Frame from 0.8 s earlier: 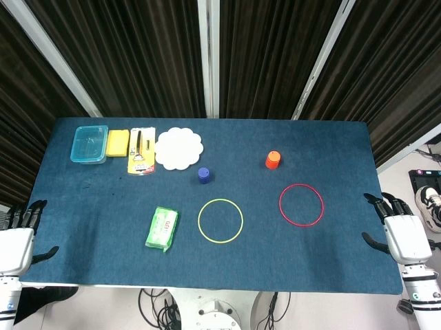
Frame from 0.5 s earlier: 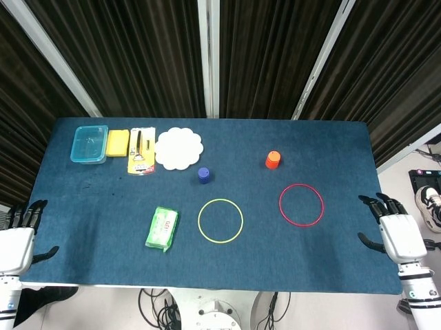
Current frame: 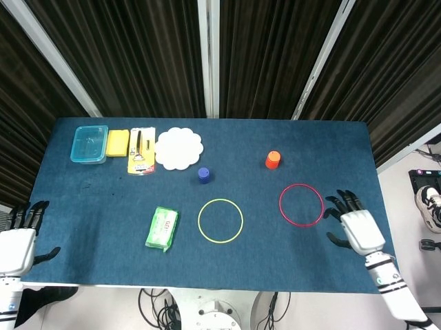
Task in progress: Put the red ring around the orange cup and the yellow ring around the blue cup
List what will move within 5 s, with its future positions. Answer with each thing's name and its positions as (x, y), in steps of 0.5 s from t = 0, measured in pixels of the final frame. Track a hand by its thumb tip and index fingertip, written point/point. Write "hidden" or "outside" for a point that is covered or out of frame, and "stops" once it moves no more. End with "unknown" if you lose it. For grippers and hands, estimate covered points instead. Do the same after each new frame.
red ring: (301, 205) (301, 205) (300, 205) (304, 198) (308, 176) (282, 162) (264, 163) (261, 166) stops
yellow ring: (220, 221) (220, 221) (220, 221) (220, 221) (220, 221) (220, 221) (220, 221) (220, 221) (220, 221) (223, 217) (225, 207)
right robot hand: (327, 233)/(324, 217) (314, 230)/(312, 221) (307, 227)/(305, 223) (314, 220)/(313, 216) (319, 198)/(318, 194) (297, 182)/(294, 172) (281, 198)/(271, 178) (262, 224)/(251, 209) (245, 231)/(238, 225) (241, 229)/(236, 224) (242, 223)/(237, 218)

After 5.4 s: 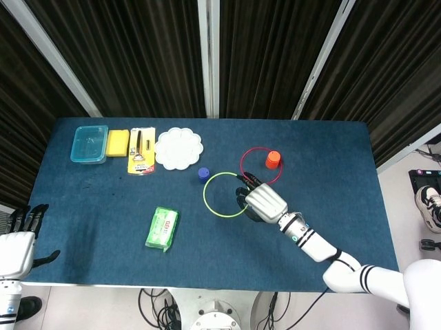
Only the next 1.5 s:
yellow ring: (226, 195) (214, 177) (209, 177) (210, 179)
right robot hand: (244, 210)/(240, 206) (233, 193)/(227, 185) (234, 197)/(221, 173) (258, 197)/(242, 161)

